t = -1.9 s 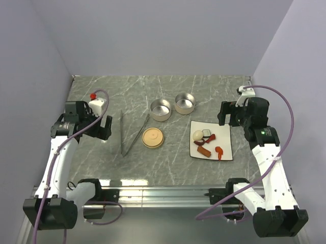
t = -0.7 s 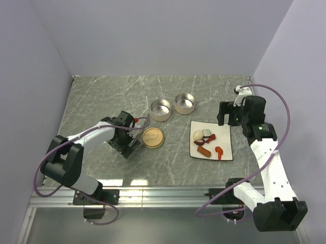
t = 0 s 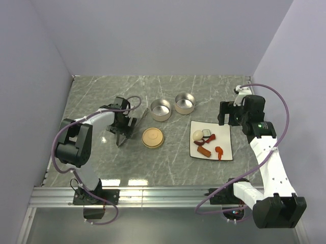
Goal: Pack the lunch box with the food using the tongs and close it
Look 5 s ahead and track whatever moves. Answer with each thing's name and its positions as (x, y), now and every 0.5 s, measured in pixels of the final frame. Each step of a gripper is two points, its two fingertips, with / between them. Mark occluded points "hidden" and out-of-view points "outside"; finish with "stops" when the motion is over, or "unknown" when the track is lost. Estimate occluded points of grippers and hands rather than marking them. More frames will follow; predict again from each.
metal tongs: (127, 127) (127, 126) (129, 120) (130, 118) (126, 115) (122, 110) (126, 104) (143, 110) (154, 121) (155, 126) (156, 129)
robot's left gripper: (115, 133)/(129, 137) (118, 128)/(133, 131) (120, 122)/(135, 125) (121, 119)/(135, 123) (121, 117)/(131, 120) (116, 120)/(120, 121) (122, 102)/(126, 103) (141, 114)/(144, 116) (150, 124)/(153, 127) (153, 130)/(155, 133) (154, 131)/(156, 134)
robot's right gripper: (219, 117)/(237, 116) (219, 117)/(237, 116) (219, 117)/(237, 116) (218, 118)/(236, 116) (217, 118)/(235, 116) (214, 116)/(231, 114) (202, 107)/(217, 101) (191, 117)/(201, 97) (166, 131)/(164, 114) (160, 128)/(157, 114) (158, 127)/(156, 120)

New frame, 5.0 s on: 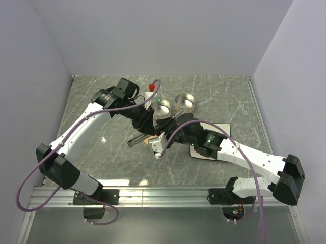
metal tongs: (156, 129) (157, 127) (157, 126) (157, 125) (152, 118) (149, 112) (156, 114) (168, 125) (175, 131) (178, 132) (178, 133)
robot's left gripper: (154, 131)/(156, 134) (152, 132)/(155, 137) (152, 128)/(156, 133) (153, 129)/(156, 132) (150, 125)/(152, 128) (143, 117)/(147, 120) (146, 115)/(151, 125) (160, 126)/(163, 136) (167, 129)/(171, 138) (171, 132)/(174, 140) (171, 134)/(174, 141)
robot's right gripper: (158, 127)/(156, 121) (157, 124)/(156, 119) (157, 124)/(157, 120) (158, 124)/(157, 119) (160, 128)/(157, 114) (177, 128)/(183, 108) (207, 113)/(223, 104) (218, 105)/(232, 105) (222, 95)/(237, 96) stops

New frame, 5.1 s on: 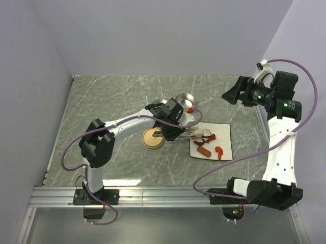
metal tongs: (178, 133) (176, 121) (164, 92) (166, 97) (172, 102) (183, 112) (181, 125) (184, 127) (184, 125) stops
round white bun: (198, 134) (196, 119) (180, 84) (181, 95) (180, 102) hidden (187, 104) hidden hidden hidden hidden
robot's left gripper: (171, 134)/(174, 140) (172, 121)/(175, 126) (159, 96)/(163, 100) (161, 102)/(165, 105) (160, 99)/(167, 105) (176, 111)/(179, 120) (176, 123)/(176, 132) (177, 125)/(177, 133) (180, 121)/(181, 130) stops

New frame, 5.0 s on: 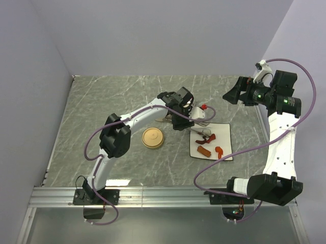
metal tongs: (185, 125) (186, 125) (185, 117) (166, 96) (166, 96) (175, 107) (186, 121) (185, 134) (186, 140) (188, 139) (189, 140)
black and white sushi roll: (206, 133) (207, 131) (206, 121) (183, 94) (182, 101) hidden hidden hidden hidden hidden hidden
robot's left gripper: (182, 122)/(182, 131) (182, 124)/(182, 130) (180, 117)/(181, 123) (160, 98)/(163, 103) (159, 100)/(163, 105) (160, 97)/(165, 104) (179, 119)/(181, 128) (177, 133)/(177, 142) (180, 134)/(179, 143) (183, 136)/(181, 144) (182, 138)/(181, 143)

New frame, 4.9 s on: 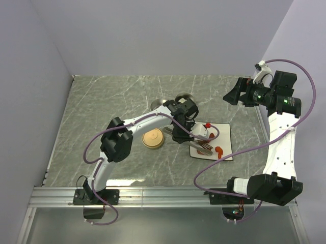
metal tongs: (188, 140) (189, 138) (187, 129) (168, 106) (149, 102) (144, 102) (147, 95) (150, 95) (150, 98) (148, 102) (146, 104)
brown rectangular meat piece: (204, 150) (205, 148) (205, 138) (187, 111) (166, 104) (165, 106) (167, 107) (167, 107) (167, 107) (167, 108) (164, 111)
robot's left gripper: (182, 138)/(181, 144) (183, 136)/(182, 141) (183, 129)/(183, 134) (164, 105)/(165, 110) (141, 104)/(143, 108) (138, 104)/(141, 109) (141, 96)/(146, 103) (143, 98)/(147, 103) (143, 101)/(147, 106) (143, 103)/(146, 108) (139, 107)/(142, 112)

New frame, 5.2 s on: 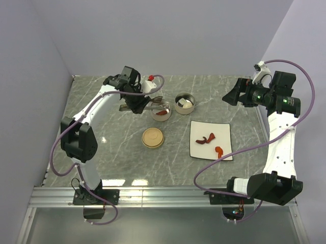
metal tongs: (145, 105) (161, 106) (189, 127) (192, 131) (195, 133) (196, 133) (196, 129) (189, 117) (162, 107) (146, 107) (140, 110)
small red drumstick: (211, 138) (211, 138) (211, 138) (211, 138) (211, 138) (213, 136) (215, 133) (212, 118) (185, 103) (166, 102) (160, 105)
robot's left gripper: (137, 106)/(142, 113) (154, 107)/(158, 115) (181, 126)/(185, 135) (186, 128)/(190, 137) (189, 132)/(191, 140) (187, 135)/(189, 141) (189, 131)/(190, 136) (184, 120)/(186, 124) (157, 109)/(160, 113) (136, 110)/(139, 114) (133, 111)/(139, 117)

